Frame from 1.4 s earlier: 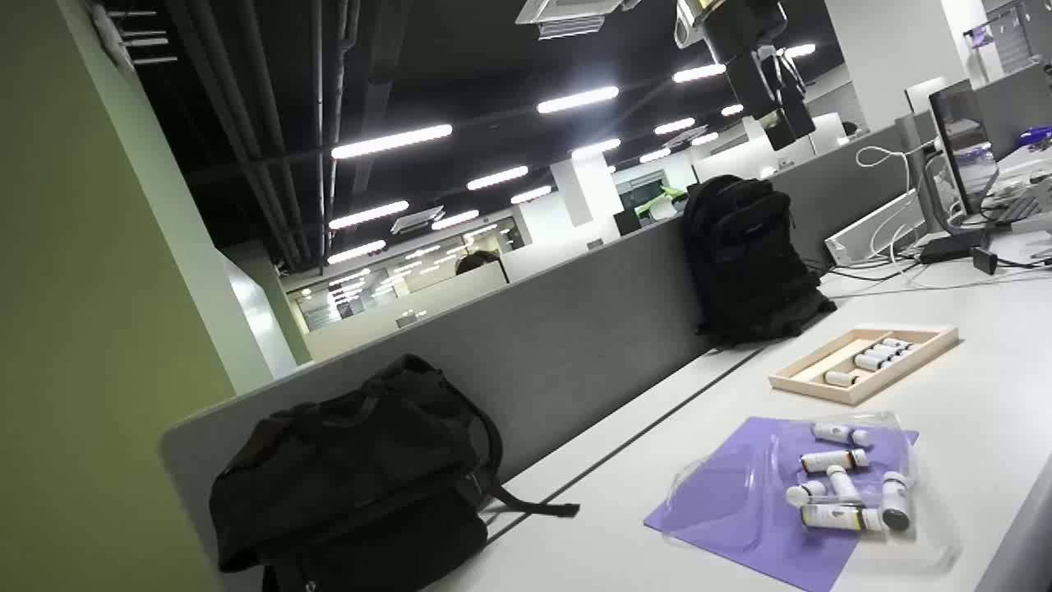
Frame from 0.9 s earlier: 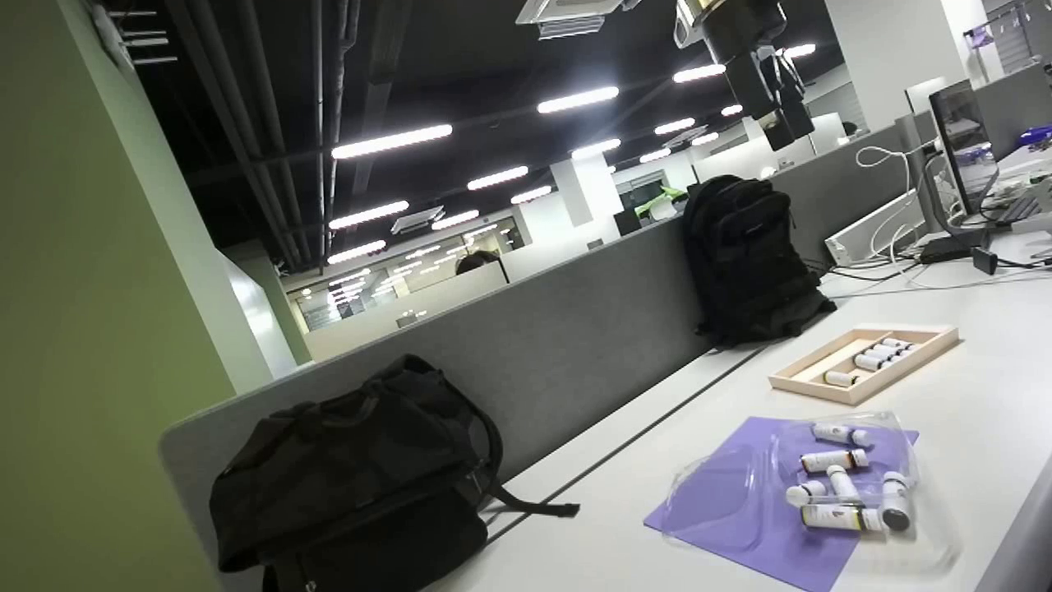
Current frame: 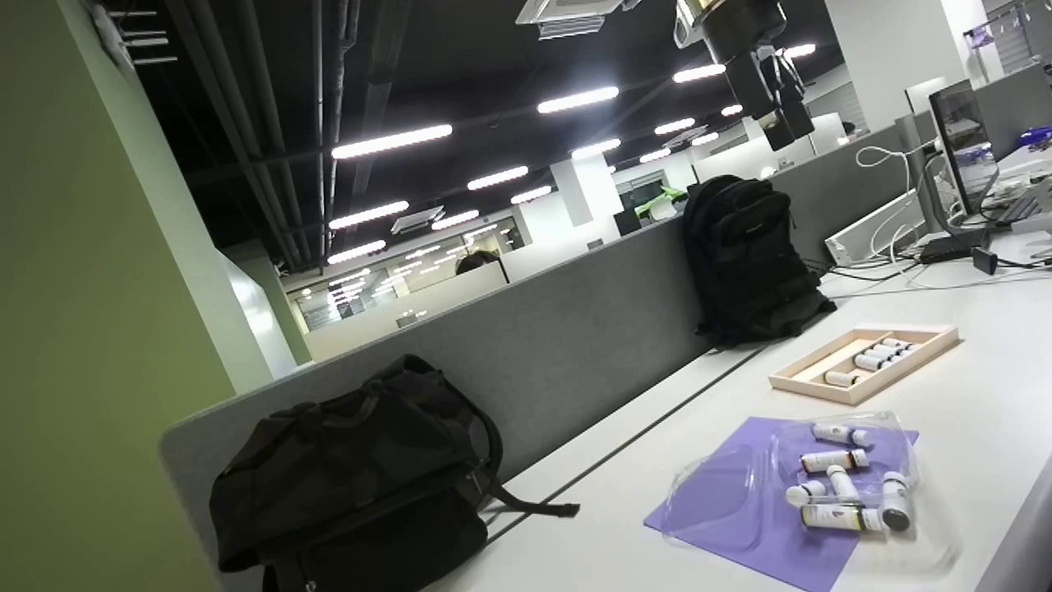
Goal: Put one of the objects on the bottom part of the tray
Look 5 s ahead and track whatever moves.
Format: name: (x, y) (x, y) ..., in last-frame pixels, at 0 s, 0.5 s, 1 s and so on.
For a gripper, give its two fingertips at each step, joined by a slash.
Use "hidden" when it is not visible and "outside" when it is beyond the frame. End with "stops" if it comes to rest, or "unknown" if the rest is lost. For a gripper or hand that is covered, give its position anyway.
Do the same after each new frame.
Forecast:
gripper: (801, 135)/(783, 145) (801, 135)/(783, 145) (801, 135)/(783, 145) (801, 135)/(783, 145) (773, 193)/(746, 207) (771, 229)/(742, 244) (774, 241)/(743, 259) (821, 291)/(788, 318) (851, 330)/(816, 359) (846, 325)/(814, 357) (830, 355)/(798, 385)

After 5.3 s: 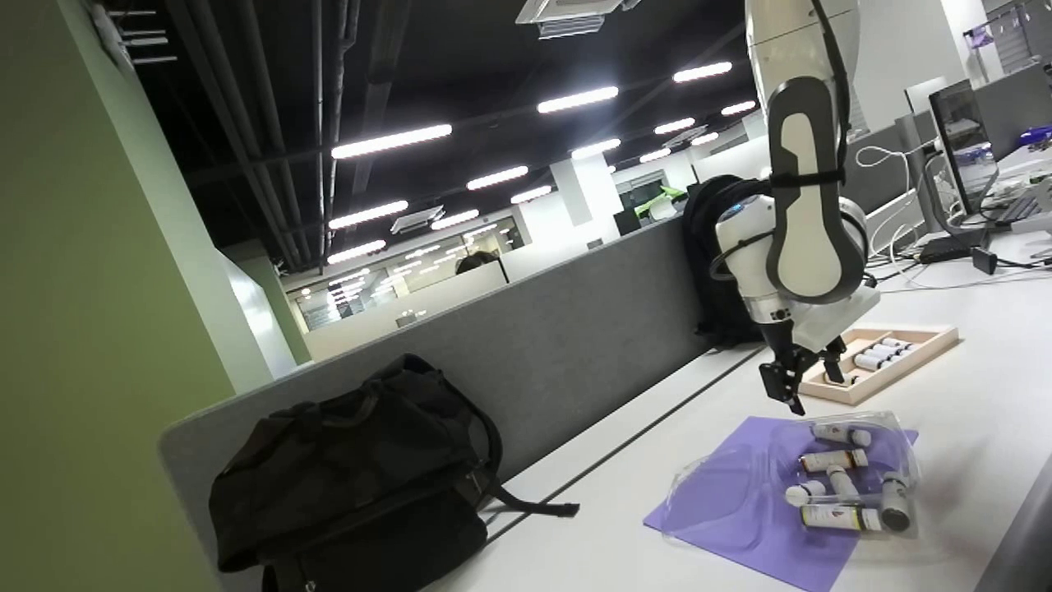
small white bottle: (842, 434) (842, 434) (845, 427) (839, 404) (825, 369) (830, 359) (851, 357) (856, 355) (856, 353) (860, 355) (857, 363)
gripper: (833, 380)/(798, 410) (843, 401)/(808, 430) (840, 415)/(820, 429) (830, 398)/(815, 407) (814, 354)/(799, 362) (821, 353)/(806, 362) (849, 350)/(834, 358) (847, 342)/(834, 350) (848, 343)/(834, 351) (851, 348)/(838, 356) (857, 355)/(843, 363)

